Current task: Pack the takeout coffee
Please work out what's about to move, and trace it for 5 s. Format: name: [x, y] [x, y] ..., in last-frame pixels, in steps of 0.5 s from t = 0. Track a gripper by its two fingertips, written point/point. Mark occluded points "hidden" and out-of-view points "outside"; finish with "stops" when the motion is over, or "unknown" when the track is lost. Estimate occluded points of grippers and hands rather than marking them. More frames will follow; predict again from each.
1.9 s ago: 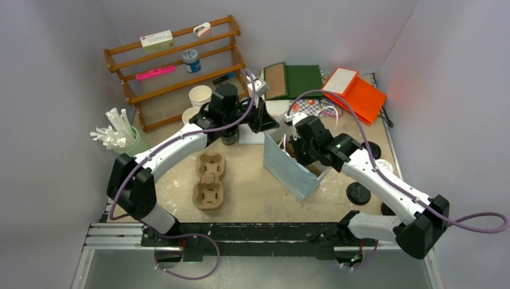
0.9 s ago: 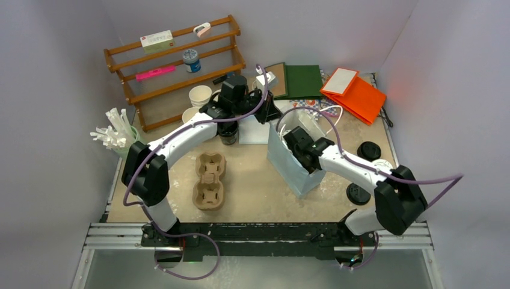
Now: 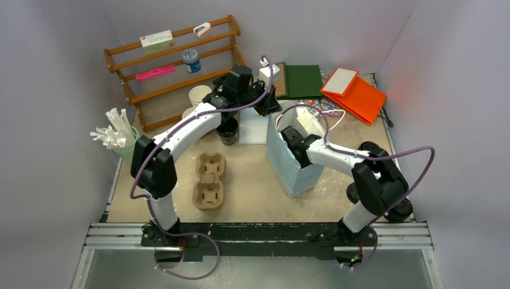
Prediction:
light blue paper bag: [296, 149] [296, 149] [294, 147] [293, 146] [290, 146] [292, 144] [300, 146] [311, 135] stops
cardboard cup carrier: hidden hidden hidden [288, 146] [281, 138] [284, 144] [299, 154] [308, 143] hidden hidden hidden
robot's left gripper: [281, 108]/[282, 109] [282, 108]/[282, 109] [280, 107]/[280, 108] [278, 117]/[279, 118] [277, 118]/[278, 119] [277, 114]/[277, 115] [279, 117]/[280, 118] [293, 99]/[294, 99] [261, 81]/[281, 88] [188, 84]/[209, 80] [171, 114]/[187, 104]
robot's right gripper: [289, 177]/[289, 177] [288, 179]/[288, 179] [291, 162]/[292, 161] [297, 141]/[298, 141] [293, 141]/[302, 137] [294, 134]/[302, 131] [294, 108]/[306, 105] [303, 101]/[317, 98] [301, 107]/[315, 105] [265, 87]/[273, 86] [264, 95]/[272, 94]

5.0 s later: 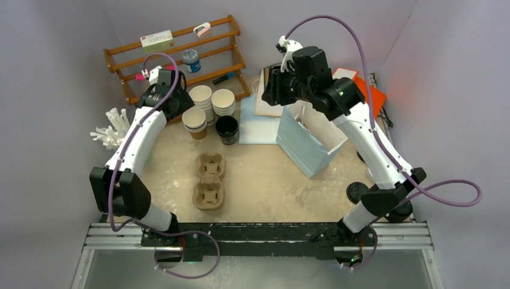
light blue paper bag: [312, 134] [312, 134] [312, 134] [312, 134] [312, 134] [312, 134] [312, 134] [310, 134] [299, 133] [288, 131] [288, 131]
dark paper cup with white inside: [195, 122] [195, 122] [195, 122] [192, 119] [189, 116] [197, 116] [247, 144] [274, 165] [271, 167] [255, 155] [249, 153]
robot's left gripper: [171, 115]/[187, 105] [178, 121]/[188, 114] [180, 123]/[185, 119] [179, 122]/[180, 122] [175, 116]/[176, 116] [178, 114]/[178, 113] [235, 144]/[236, 144] [262, 156]/[263, 156] [260, 160]/[261, 161] [239, 147]/[240, 147] [223, 132]/[224, 132]
robot's right gripper: [264, 96]/[272, 94] [265, 100]/[273, 98] [265, 101]/[273, 99] [265, 101]/[273, 99] [262, 100]/[270, 98] [262, 100]/[270, 99] [288, 102]/[302, 99] [287, 116]/[292, 115] [282, 96]/[283, 96] [276, 95]/[295, 92] [276, 86]/[297, 83]

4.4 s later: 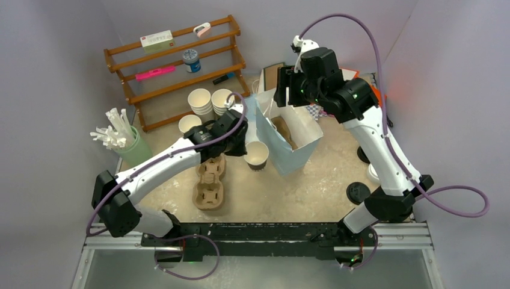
dark paper cup with white inside: [256, 156] [250, 153] [248, 156] [264, 173] [268, 174] stops
robot's left gripper: [244, 150]/[245, 150] [223, 132]/[224, 132] [235, 157]/[236, 157] [253, 167]/[254, 167] [251, 168]/[262, 170] [244, 162]/[263, 169] [240, 168]/[257, 177] [241, 162]/[259, 172] [244, 161]/[261, 172] stops
robot's right gripper: [276, 96]/[295, 93] [277, 88]/[297, 84] [280, 84]/[300, 81] [332, 108]/[357, 114] [339, 132]/[360, 146] [351, 132]/[369, 149] [368, 127]/[383, 145] [381, 150]/[392, 170] [377, 154]/[389, 172] [377, 157]/[390, 174] [380, 152]/[394, 170]

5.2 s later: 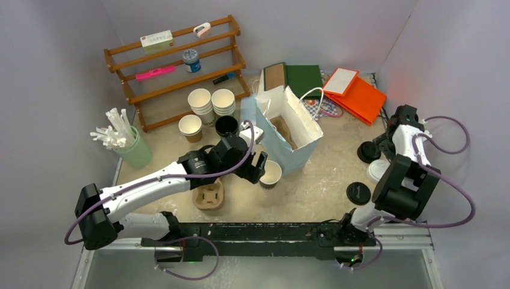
light blue paper bag: [288, 131] [288, 131] [288, 131] [288, 131] [288, 131] [288, 131] [288, 131] [288, 131] [288, 131] [293, 128] [307, 122]
cardboard cup carrier: [283, 137] [283, 137] [283, 137] [283, 137] [283, 137] [283, 137] [283, 137] [283, 137] [283, 137] [288, 134] [293, 131]
white cup lid: [380, 169] [380, 169] [380, 169] [380, 169] [380, 169] [380, 169] [376, 159] [358, 147] [335, 160] [325, 173] [319, 173]
robot's left gripper: [246, 160]/[264, 172] [245, 158]/[263, 170] [243, 158]/[260, 171] [242, 159]/[260, 171] [243, 159]/[261, 172] [243, 160]/[261, 172] [242, 159]/[260, 171] [240, 154]/[259, 166] [239, 144]/[257, 148] [255, 151]/[271, 153] [269, 145]/[284, 147]
robot's right gripper: [381, 152]/[395, 170] [379, 157]/[392, 176] [377, 159]/[390, 178] [377, 160]/[389, 179] [378, 161]/[388, 177] [378, 162]/[388, 177] [381, 153]/[390, 170] [354, 134]/[366, 150] [326, 155]/[339, 168] [323, 169]/[337, 179] [314, 169]/[329, 176]

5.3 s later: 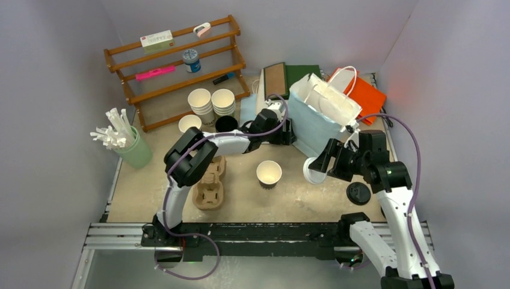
white cup lid: [315, 170] [297, 166] [276, 168] [272, 170] stops
robot's left gripper: [282, 137]/[296, 139] [274, 129]/[290, 132] [241, 131]/[259, 133] [230, 151]/[247, 152] [235, 160]/[248, 161] [244, 164]/[251, 164] [250, 169]/[254, 169] [254, 170]/[257, 170] [254, 170]/[258, 170] [248, 169]/[252, 169] [249, 171]/[255, 169]
robot's right gripper: [311, 166]/[326, 172] [296, 163]/[312, 164] [268, 167]/[286, 163] [265, 169]/[282, 162] [266, 171]/[283, 164] [264, 174]/[281, 167] stops

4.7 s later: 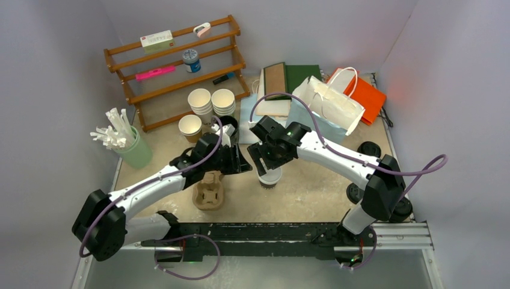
robot's left gripper: [246, 168]/[251, 167] [251, 171]/[256, 170] [253, 170]/[258, 169] [253, 170]/[258, 169] [253, 171]/[257, 170] [248, 173]/[255, 172] [244, 189]/[253, 187] [249, 187]/[258, 185] [253, 183]/[262, 180] stops

